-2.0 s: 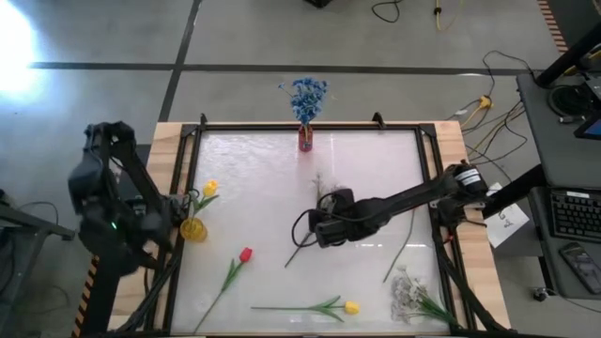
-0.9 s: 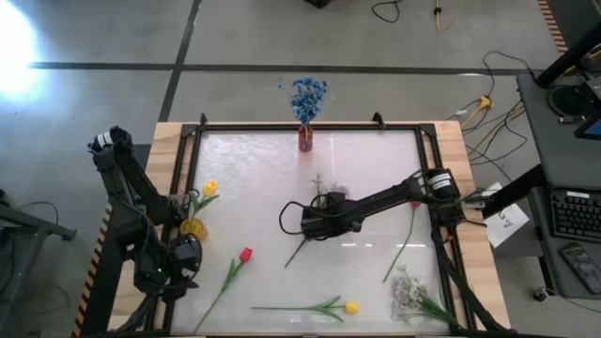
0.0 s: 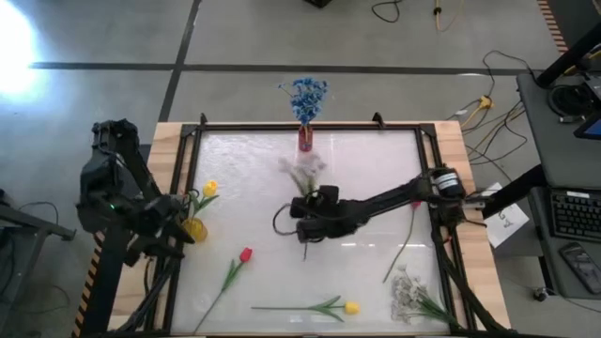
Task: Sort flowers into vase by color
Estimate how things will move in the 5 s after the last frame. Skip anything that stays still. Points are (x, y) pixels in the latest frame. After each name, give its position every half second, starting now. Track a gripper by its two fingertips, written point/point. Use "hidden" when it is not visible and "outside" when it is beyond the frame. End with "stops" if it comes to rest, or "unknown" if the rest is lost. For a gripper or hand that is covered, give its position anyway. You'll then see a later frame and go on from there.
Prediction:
white flower bunch: (303, 186) (255, 182) (240, 185) (237, 186) (234, 187) (199, 198) (164, 210) (157, 210) (168, 204) (176, 194) (195, 192)
robot's left gripper: (193, 243)/(184, 257) (200, 236)/(191, 252) (231, 219)/(228, 240) (259, 200)/(260, 221) (263, 196)/(264, 209) (244, 208)/(244, 208) (195, 234)/(195, 234) (180, 231)/(180, 231) (180, 226)/(180, 226) (192, 221)/(192, 221) (210, 207)/(210, 207)
robot's right gripper: (310, 196)/(310, 196) (272, 199)/(272, 199) (258, 197)/(258, 197) (256, 197)/(256, 197) (254, 197)/(254, 197) (256, 212)/(260, 194) (272, 214)/(282, 195) (290, 211)/(304, 196) (291, 210)/(304, 196) (295, 205)/(310, 189) (325, 173)/(341, 157)

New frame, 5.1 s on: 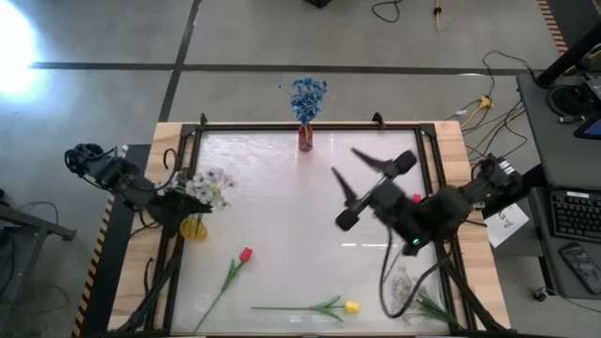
white flower bunch: (199, 192) (200, 206) (198, 208) (197, 204) (196, 196) (196, 195) (198, 202) (200, 208) stops
robot's left gripper: (212, 210)/(212, 210) (209, 217)/(209, 217) (210, 208)/(210, 208) (206, 206)/(206, 206) (206, 201)/(206, 201) (197, 205)/(196, 207) (173, 221)/(168, 233) (156, 233)/(149, 241) (175, 206)/(165, 216) (220, 194)/(220, 204) (225, 192)/(226, 202)
robot's right gripper: (334, 166)/(352, 149) (340, 168)/(356, 150) (333, 174)/(348, 157) (332, 175)/(348, 157) (331, 177)/(346, 159) (333, 175)/(348, 158) (328, 181)/(349, 160) (324, 205)/(340, 186) (346, 222)/(359, 207) (376, 265)/(383, 246) (428, 303)/(436, 282)

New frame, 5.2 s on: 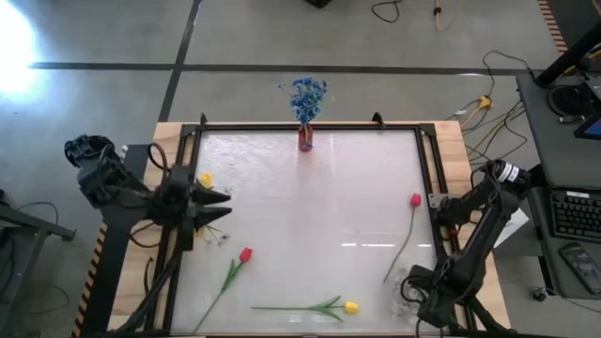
white flower bunch: (419, 300) (418, 300) (404, 288) (337, 233) (308, 212) (304, 214) (300, 217) (302, 214) (262, 200) (180, 169) (122, 167)
robot's left gripper: (231, 199)/(232, 210) (233, 206)/(233, 216) (228, 197)/(229, 208) (221, 189)/(221, 200) (259, 194)/(265, 214) (302, 209)/(307, 229) (311, 217)/(315, 229) (311, 221)/(312, 222) (284, 204)/(284, 204) (211, 185)/(211, 185) (151, 185)/(151, 185)
robot's right gripper: (433, 308)/(440, 288) (427, 310)/(432, 295) (399, 291)/(399, 290) (329, 241)/(329, 241) (295, 194)/(295, 194) (291, 215)/(291, 215) (294, 215)/(294, 215) (295, 219)/(295, 212) (340, 203)/(339, 175) (340, 200)/(345, 177) (335, 167)/(350, 151)

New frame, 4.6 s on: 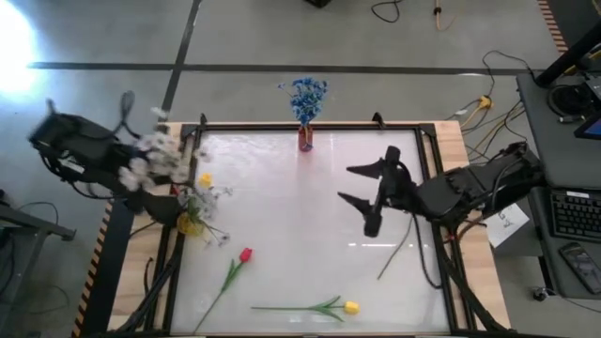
white flower bunch: (201, 210) (199, 210) (199, 210) (199, 210) (198, 210) (197, 216) (198, 217) (212, 206) stops
white flower bunch: (161, 161) (113, 169) (144, 185) (157, 190) (157, 187) (165, 191) (166, 192) (179, 194) (181, 200) (192, 202) (194, 203)
yellow glass vase: (190, 223) (190, 223) (190, 223) (190, 223) (191, 223) (190, 225) (191, 225) (198, 231) stops
robot's left gripper: (192, 181)/(192, 181) (153, 189)/(153, 189) (173, 207)/(173, 207) (171, 199)/(171, 199) (176, 196)/(176, 196) (176, 206)/(176, 206) (183, 207)/(183, 208) (191, 210)/(191, 210) (190, 209)/(188, 215) (172, 212)/(165, 226) (154, 211)/(140, 220)
robot's right gripper: (338, 192)/(345, 170) (333, 167)/(348, 151) (324, 172)/(340, 159) (324, 172)/(340, 159) (323, 173)/(339, 160) (323, 173)/(339, 160) (323, 173)/(339, 160) (323, 174)/(339, 160) (323, 174)/(339, 160) (322, 175)/(338, 161) (322, 192)/(335, 176)

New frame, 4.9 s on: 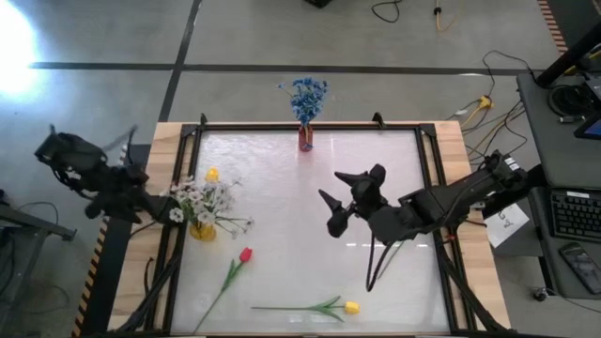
yellow tulip: (312, 308) (312, 308) (312, 308) (312, 308) (312, 308) (312, 308) (312, 308) (312, 308) (310, 304) (304, 294) (278, 273)
robot's left gripper: (154, 213)/(142, 224) (173, 192)/(156, 207) (231, 229)/(221, 247) (255, 278)/(253, 301) (279, 309)/(280, 329) (284, 316)/(285, 335) (301, 311)/(302, 324) (317, 306)/(318, 319) (318, 307)/(319, 312) (317, 300)/(317, 300) (281, 275)/(281, 275)
robot's right gripper: (320, 189)/(334, 173) (332, 196)/(343, 178) (353, 206)/(362, 187) (365, 233)/(371, 213) (365, 275)/(371, 256) (355, 314)/(355, 294) (353, 317)/(354, 299) (352, 318)/(354, 300) (352, 319)/(353, 302) (358, 305)/(360, 287) (366, 268)/(368, 250)

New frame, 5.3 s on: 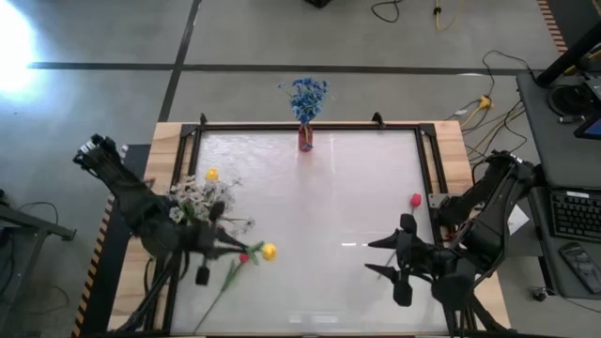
white flower bunch: (216, 206) (217, 206) (216, 204) (216, 202) (215, 200) (213, 201) (211, 201) (208, 202) (208, 201) (206, 201) (207, 193)
white flower bunch: (194, 203) (195, 202) (194, 201) (193, 199) (193, 198) (190, 197) (188, 196) (186, 194) (185, 193) (180, 192) (181, 189)
yellow tulip: (243, 250) (218, 223) (208, 220) (197, 218) (187, 215) (190, 213) (193, 212) (195, 210) (195, 209) (203, 209) (200, 200)
yellow tulip: (208, 192) (208, 192) (207, 191) (206, 190) (206, 189) (205, 189) (204, 189) (203, 190) (201, 189) (199, 191) (196, 186)
yellow glass vase: (202, 229) (202, 229) (202, 229) (202, 229) (202, 229) (200, 227) (198, 225) (195, 223) stops
robot's left gripper: (249, 249)/(249, 249) (224, 221)/(224, 221) (208, 212)/(208, 212) (196, 217)/(196, 217) (195, 217)/(195, 217) (200, 219)/(200, 219) (203, 224)/(203, 224) (199, 215)/(199, 215) (199, 212)/(199, 212) (205, 213)/(205, 213) (198, 209)/(198, 209)
robot's right gripper: (366, 264)/(368, 246) (362, 235)/(367, 219) (360, 204)/(367, 189) (354, 189)/(363, 176) (351, 185)/(360, 173) stops

